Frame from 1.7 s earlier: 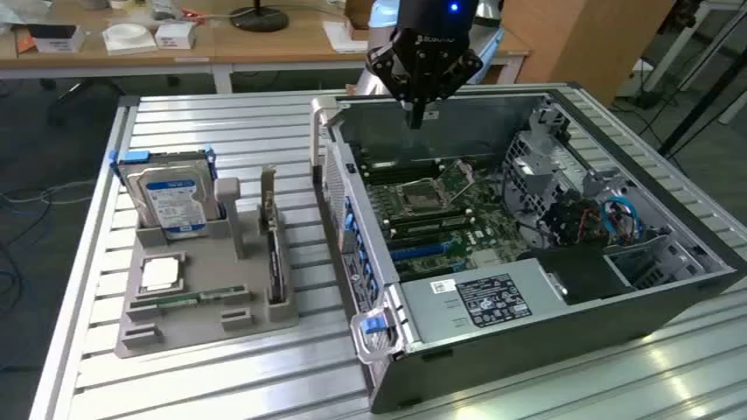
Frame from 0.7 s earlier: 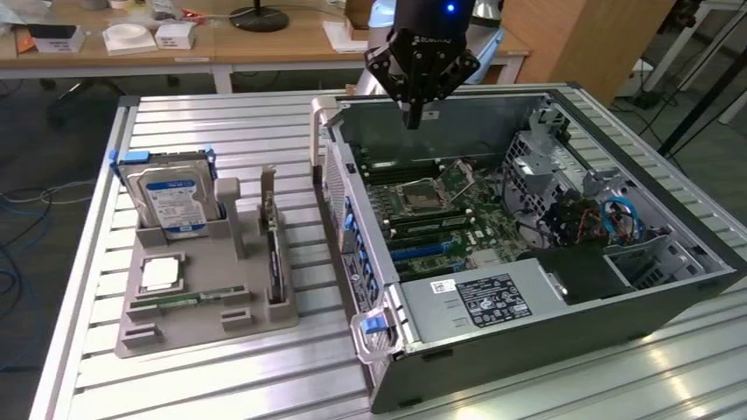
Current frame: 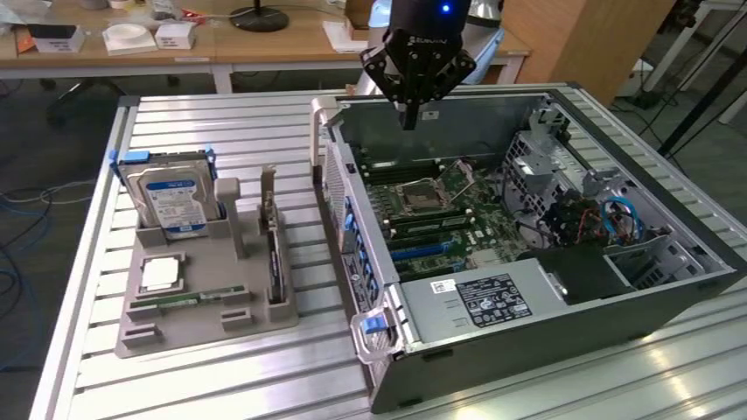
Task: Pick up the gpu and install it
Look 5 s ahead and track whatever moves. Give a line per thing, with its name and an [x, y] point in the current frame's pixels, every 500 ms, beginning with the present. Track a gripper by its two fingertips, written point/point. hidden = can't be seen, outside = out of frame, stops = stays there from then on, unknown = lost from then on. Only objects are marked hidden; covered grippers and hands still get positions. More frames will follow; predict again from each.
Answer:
gripper: [405, 123]/[404, 123] [401, 124]/[401, 124] [397, 124]/[396, 124] [392, 125]/[392, 125] [388, 126]/[388, 126] [382, 127]/[382, 127] [376, 128]/[375, 128] [370, 129]/[370, 129] [361, 130]/[361, 130] [350, 132]/[349, 132] [343, 133]/[342, 133]

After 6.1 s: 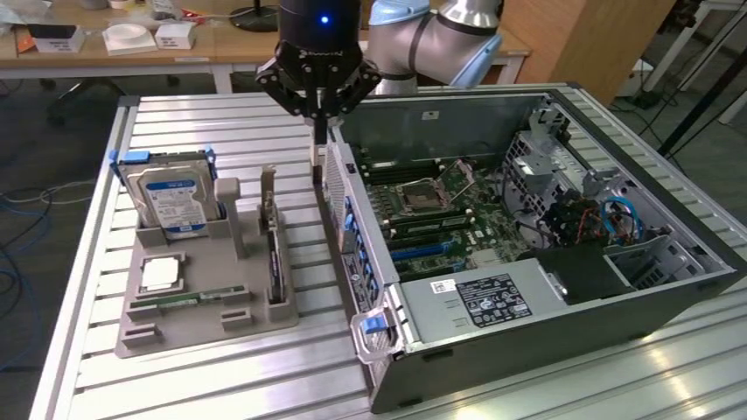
gripper: [318, 137]/[318, 137] [305, 139]/[305, 139] [291, 141]/[290, 141] [278, 142]/[278, 142] [267, 144]/[267, 144] [264, 144]/[264, 144] [264, 144]/[264, 144] [264, 144]/[264, 144] [264, 144]/[264, 144] [268, 144]/[260, 144] [276, 143]/[252, 144]

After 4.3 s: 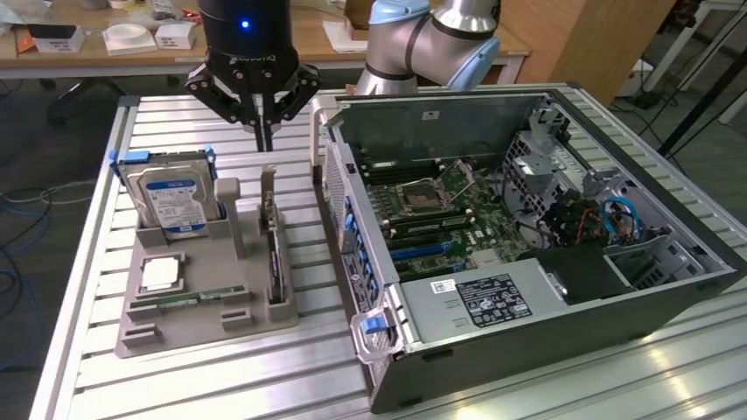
gripper: [265, 144]/[264, 144] [273, 144]/[255, 144] [281, 143]/[247, 144] [281, 149]/[248, 150] [282, 159]/[249, 160] [284, 172]/[250, 174] [285, 180]/[251, 182] [285, 187]/[251, 189] [283, 193]/[250, 195] [280, 199]/[248, 201] [277, 205]/[245, 207]

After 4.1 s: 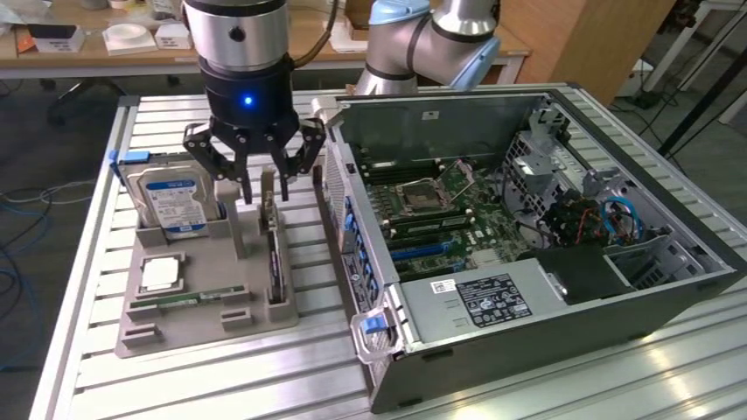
gripper: [282, 194]/[249, 196] [280, 200]/[247, 202] [277, 206]/[245, 208] [276, 207]/[244, 210] [277, 209]/[245, 211] [277, 212]/[246, 214] [278, 215]/[247, 218] [279, 219]/[249, 222] [280, 223]/[250, 226] [281, 227]/[251, 230] [282, 233]/[252, 236]

